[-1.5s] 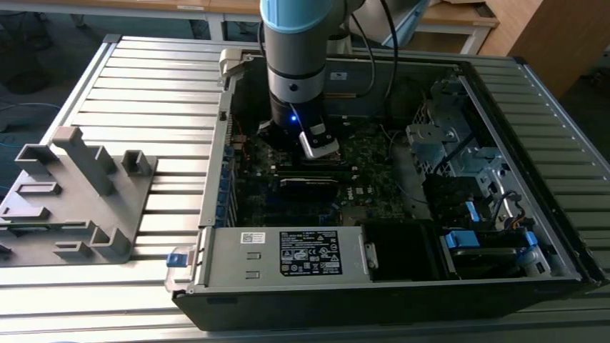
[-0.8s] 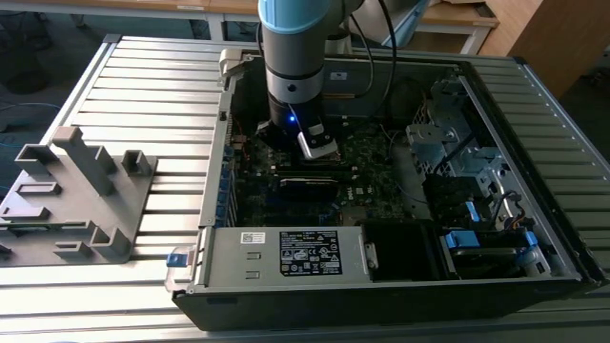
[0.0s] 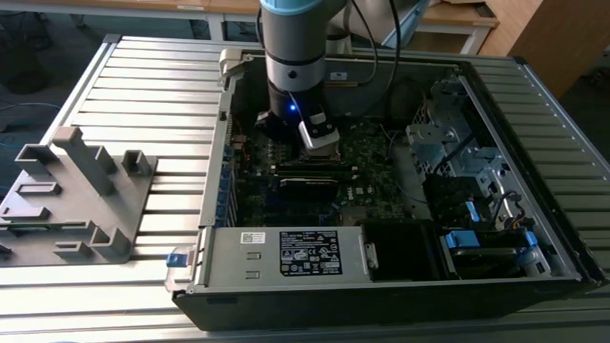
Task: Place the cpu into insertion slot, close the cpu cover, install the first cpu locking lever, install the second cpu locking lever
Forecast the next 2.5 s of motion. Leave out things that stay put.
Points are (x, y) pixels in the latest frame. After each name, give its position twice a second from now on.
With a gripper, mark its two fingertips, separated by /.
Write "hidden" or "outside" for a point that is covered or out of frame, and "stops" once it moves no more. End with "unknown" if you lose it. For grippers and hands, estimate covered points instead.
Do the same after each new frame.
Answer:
gripper: (296, 158)/(295, 158) (296, 156)/(296, 156) (307, 157)/(307, 157) (317, 157)/(316, 157) (317, 152)/(316, 152) (316, 148)/(316, 147)

